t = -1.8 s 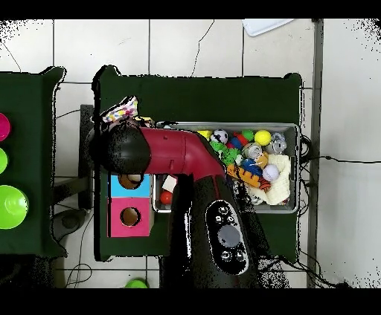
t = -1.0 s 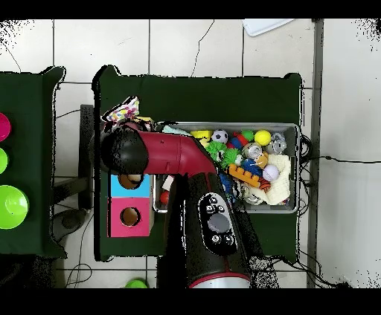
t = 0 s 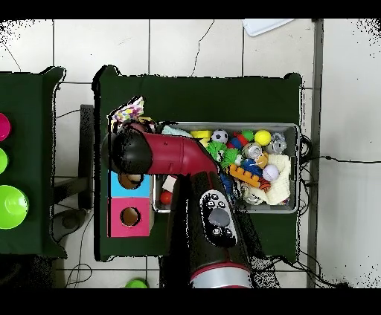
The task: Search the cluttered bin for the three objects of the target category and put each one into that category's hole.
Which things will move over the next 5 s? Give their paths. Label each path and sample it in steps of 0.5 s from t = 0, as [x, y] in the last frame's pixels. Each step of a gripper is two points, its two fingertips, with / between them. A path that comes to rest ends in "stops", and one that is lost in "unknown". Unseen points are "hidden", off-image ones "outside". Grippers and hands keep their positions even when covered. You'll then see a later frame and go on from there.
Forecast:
polka-dot cloth: [129, 121] [130, 122] [130, 122] [130, 123] [130, 124] [129, 125] [129, 125] [129, 124] [127, 125] [123, 127] [122, 130]
gripper: [138, 122]/[138, 122] [139, 123]/[139, 123] [139, 124]/[139, 124] [140, 123]/[140, 123] [139, 126]/[139, 126] [138, 128]/[138, 128] [138, 128]/[138, 128] [137, 127]/[137, 127] [135, 127]/[135, 127] [129, 130]/[129, 130] [128, 135]/[128, 135]

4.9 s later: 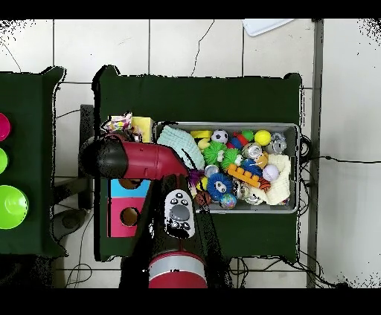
polka-dot cloth: [121, 130] [126, 130] [131, 135] [132, 137] hidden hidden hidden hidden hidden hidden hidden
gripper: [127, 135]/[127, 135] [130, 134]/[130, 134] [137, 136]/[137, 136] [139, 134]/[139, 134] [140, 133]/[140, 133] [135, 133]/[140, 132] [131, 135]/[140, 135] [131, 135]/[140, 135] [135, 138]/[135, 138] [133, 135]/[134, 135] [127, 133]/[140, 132]

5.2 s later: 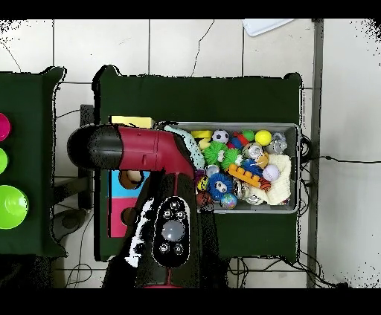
gripper: [127, 134]/[140, 133] [127, 140]/[141, 139] [143, 144]/[157, 143] [169, 140]/[183, 139] [201, 137]/[216, 137] [241, 141]/[255, 142] [274, 153]/[288, 155] [282, 161]/[296, 162] [273, 168]/[286, 168] [270, 176]/[282, 176] [267, 189]/[278, 188]

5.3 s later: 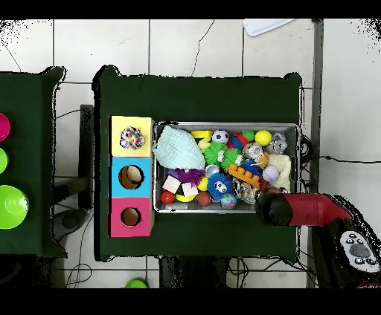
cream cloth: [276, 180] [276, 180] [275, 181] [274, 181] [274, 181] [274, 181] [273, 181] [273, 180] [272, 178] [264, 173] [234, 153]
white baseball: [271, 173] [273, 173] [270, 173] [270, 173] [270, 173] [270, 173] [268, 174] [268, 172] [264, 170] [249, 166] hidden
long orange toy brick: [244, 175] [244, 175] [244, 175] [244, 175] [244, 175] [244, 175] [244, 175] [243, 175] [240, 174] [234, 172] hidden
small tan plush toy: [261, 160] [261, 160] [261, 160] [261, 160] [261, 160] [261, 160] [261, 160] [261, 159] [259, 157] [252, 152] hidden
gripper: [266, 191]/[277, 190] [271, 193]/[282, 191] [284, 191]/[284, 191] [283, 187]/[287, 187] [279, 186]/[290, 184] [279, 186]/[290, 183] [277, 182]/[287, 178] [281, 178]/[281, 178] [280, 176]/[280, 176] [266, 168]/[266, 168] [235, 154]/[235, 154]

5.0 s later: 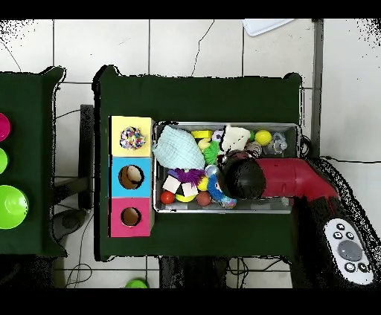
cream cloth: [234, 153] [215, 156] [219, 158] [228, 159] [251, 153] [273, 144] [279, 140] [280, 137] [284, 137] stops
gripper: [235, 154]/[235, 154] [218, 152]/[218, 152] [219, 154]/[219, 154] [240, 154]/[240, 154] [268, 148]/[268, 148] [288, 139]/[288, 139] [289, 133]/[302, 131] [281, 131]/[294, 128] [250, 128]/[263, 125] [216, 129]/[229, 125] [211, 131]/[223, 127]

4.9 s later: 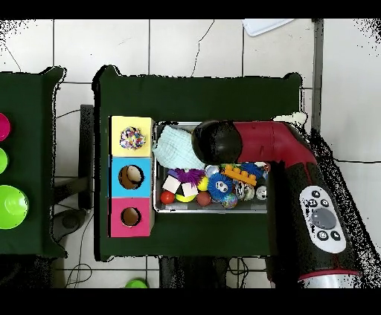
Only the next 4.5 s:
light blue cloth: [179, 149] [179, 149] [179, 149] [179, 149] [179, 149] [179, 148] [180, 146] [184, 144] [207, 145] [239, 142]
gripper: [211, 130]/[223, 126] [210, 132]/[222, 128] [205, 135]/[216, 132] [198, 140]/[210, 138] [187, 143]/[198, 142] [183, 143]/[194, 141] [192, 137]/[194, 137] [202, 133]/[202, 133] [232, 138]/[232, 138] [264, 138]/[264, 138]

